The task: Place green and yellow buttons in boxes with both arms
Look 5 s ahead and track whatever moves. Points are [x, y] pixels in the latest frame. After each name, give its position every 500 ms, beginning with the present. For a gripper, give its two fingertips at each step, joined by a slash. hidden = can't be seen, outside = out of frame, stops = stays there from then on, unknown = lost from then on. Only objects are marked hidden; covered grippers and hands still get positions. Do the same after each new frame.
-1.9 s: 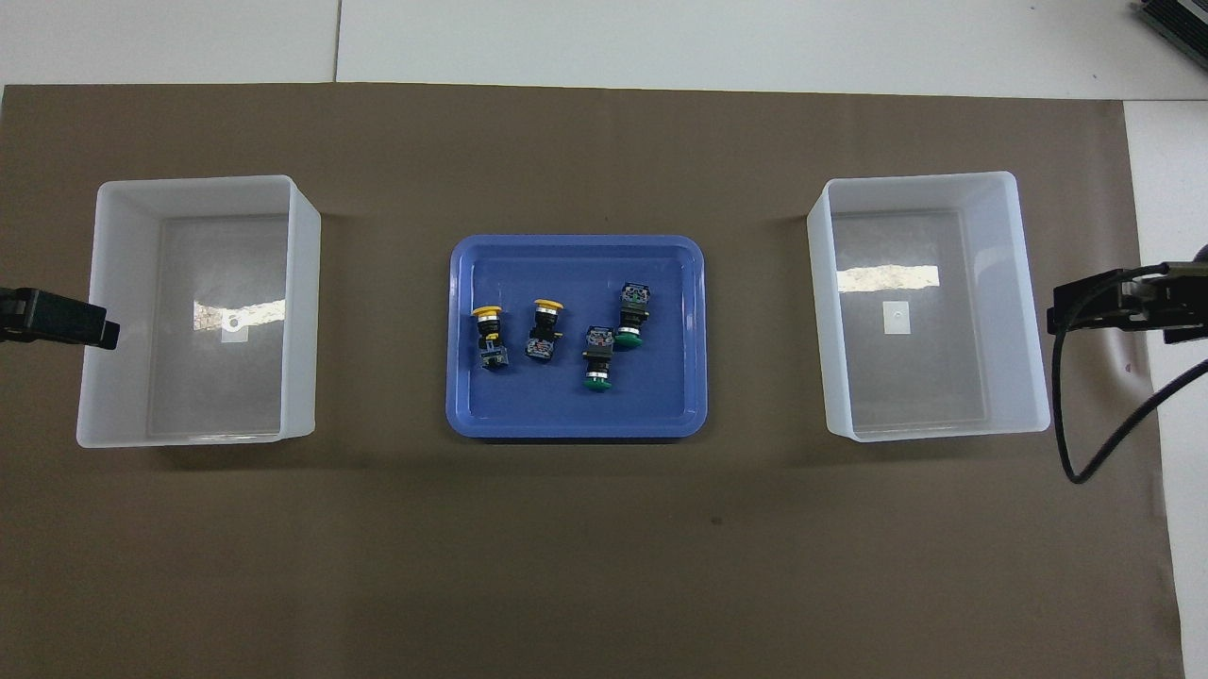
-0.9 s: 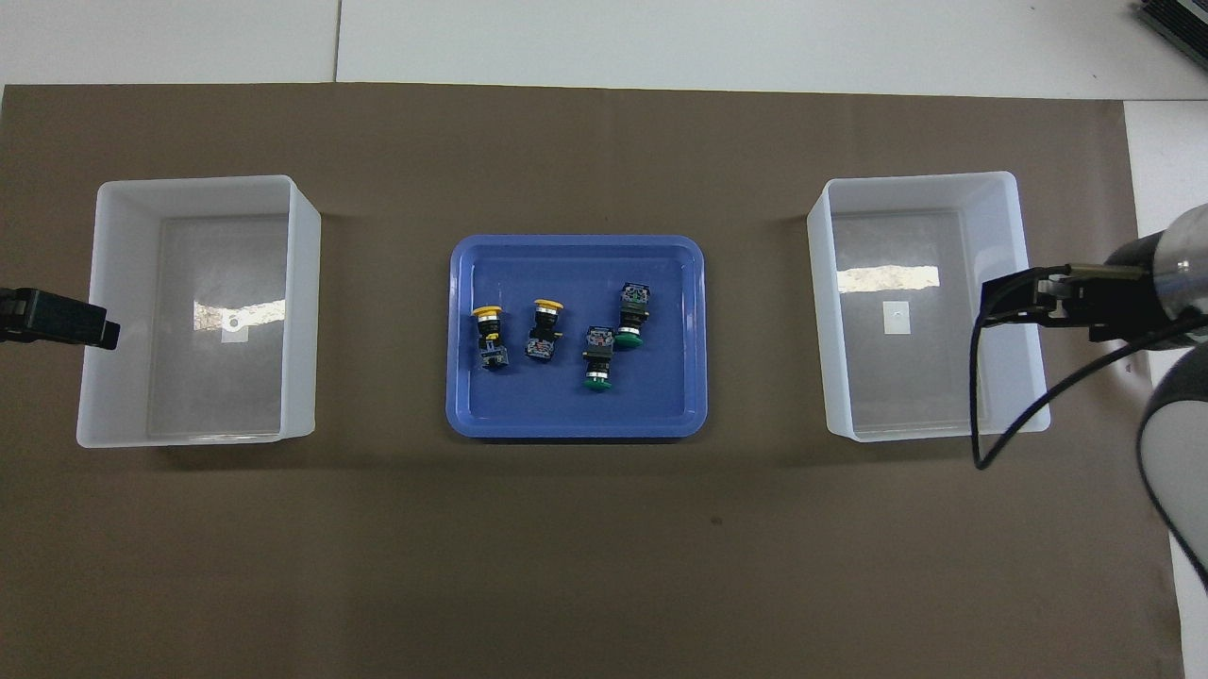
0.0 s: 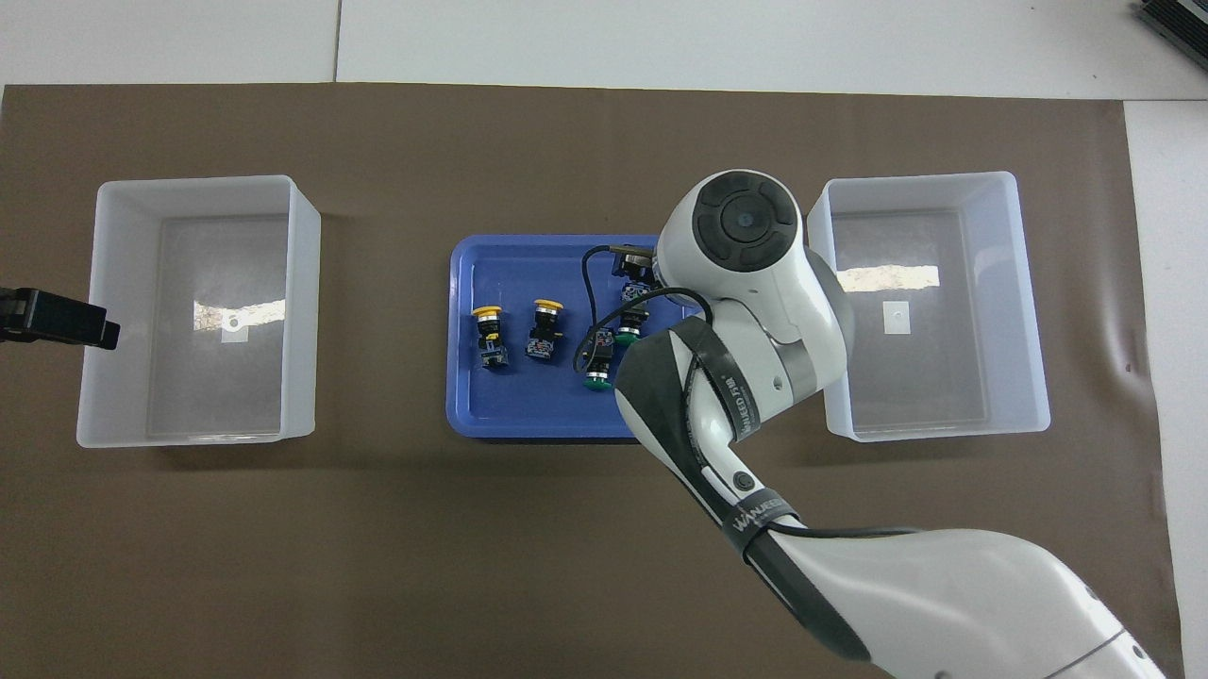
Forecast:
green push button: [632, 315] [632, 315] hidden hidden [632, 296] [901, 243] [923, 274] [915, 292] [912, 294] hidden [912, 294]
robot's left gripper: [103, 335]/outside [103, 335]/outside [103, 335]/outside [103, 335]/outside [103, 335]/outside [103, 335]/outside [103, 335]/outside [103, 335]/outside [103, 335]/outside [258, 329]/[162, 320] [435, 344]/[354, 343]
robot's right gripper: [698, 296]/[629, 280] [664, 312]/[599, 298] [665, 323]/[604, 309] [646, 319]/[618, 311] [722, 271]/[690, 259] [936, 252]/[901, 246] [945, 284]/[914, 282] [937, 291]/[902, 291] [946, 280]/[879, 279] [854, 266]/[780, 260] [681, 320]/[611, 310]

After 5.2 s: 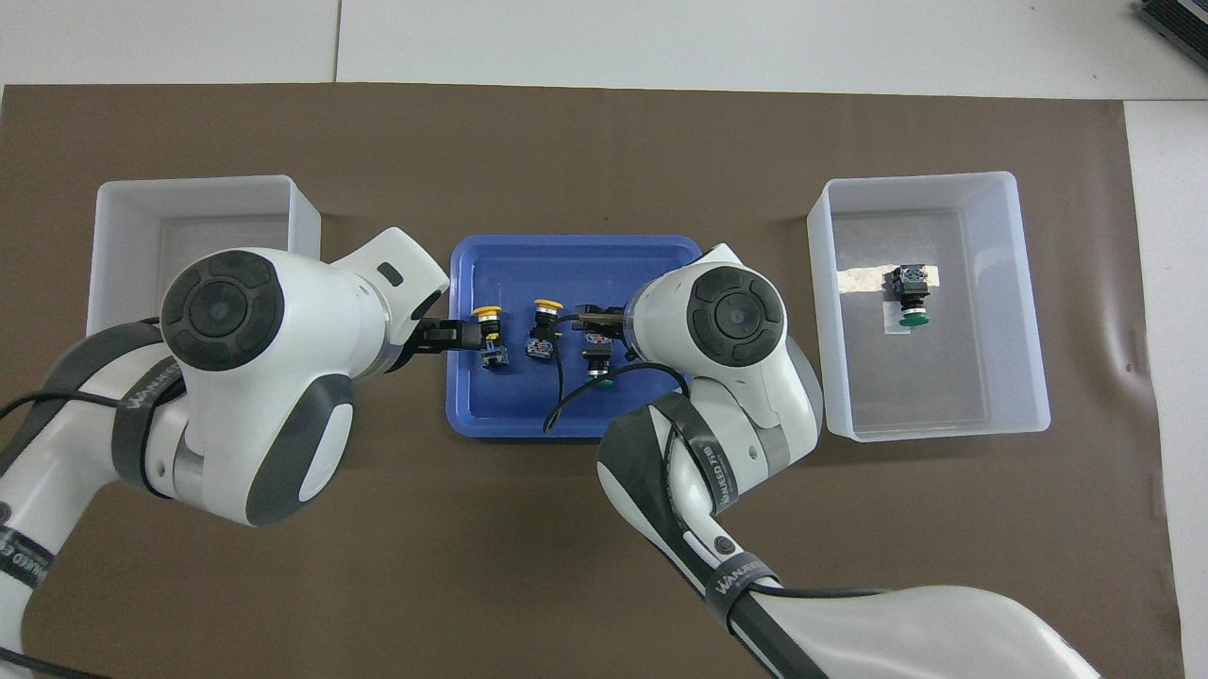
green push button: [598, 356] [599, 356] [613, 348] [672, 311] [885, 287] [904, 320] [884, 336] stops
yellow push button: [491, 338] [491, 338] [491, 338] [488, 334] [350, 257] [218, 229] [201, 262] [210, 258] hidden [211, 257] [211, 257]
robot's left gripper: [462, 333]/[385, 334] [486, 335]/[417, 341] [504, 348]/[461, 358] [486, 318]/[463, 324] [315, 245]/[290, 250] [177, 261]/[150, 261] [206, 278]/[181, 276] [213, 245]/[134, 235] [395, 280]/[323, 266] [540, 333]/[474, 323] [549, 336]/[514, 331]
robot's right gripper: [660, 335]/[592, 327] [630, 360]/[570, 357] [625, 353]/[596, 351] [800, 279]/[768, 274] [916, 311]/[885, 309] [921, 335]/[880, 332] [981, 281]/[906, 279] [1138, 269]/[1038, 264] outside/[1105, 301] [1188, 325]/[1081, 314] [1194, 329]/[1085, 320]

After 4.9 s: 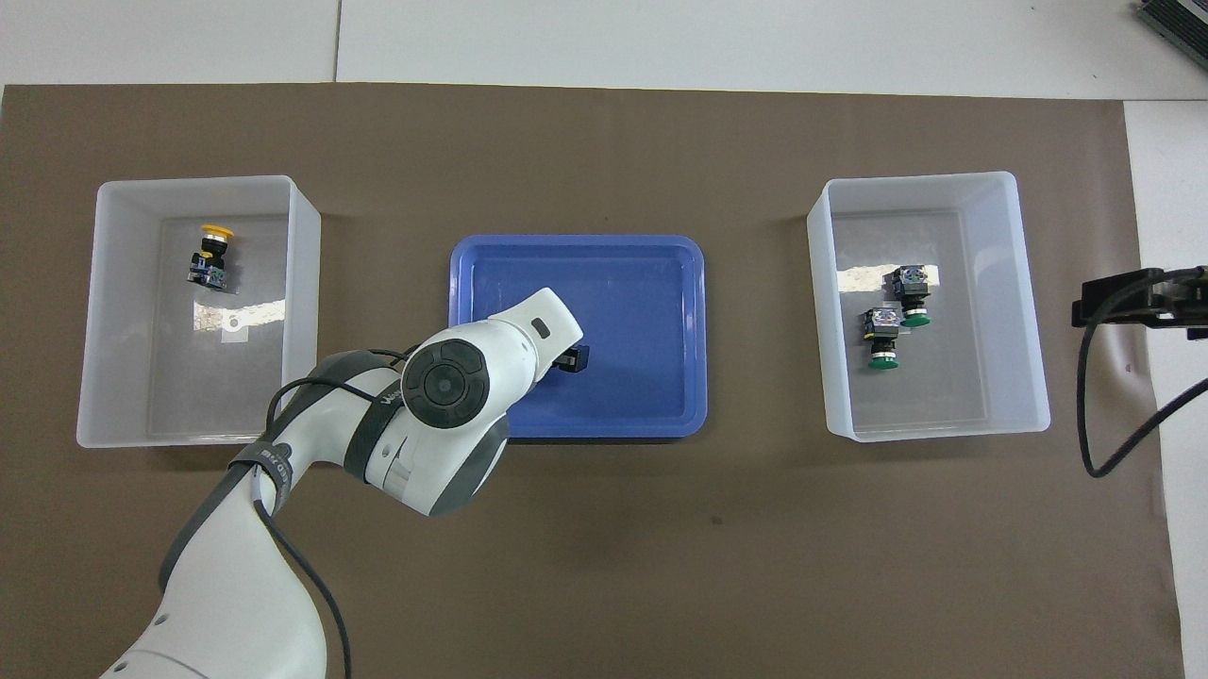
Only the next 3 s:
yellow push button: hidden hidden [228, 236] [227, 264] [262, 268] stops
robot's left gripper: [553, 339]/[512, 334] [472, 291]/[441, 290] [268, 247]/[235, 250] [236, 276]/[204, 277] [270, 273]/[233, 273] [230, 272]/[150, 271] [149, 283]/[50, 282]

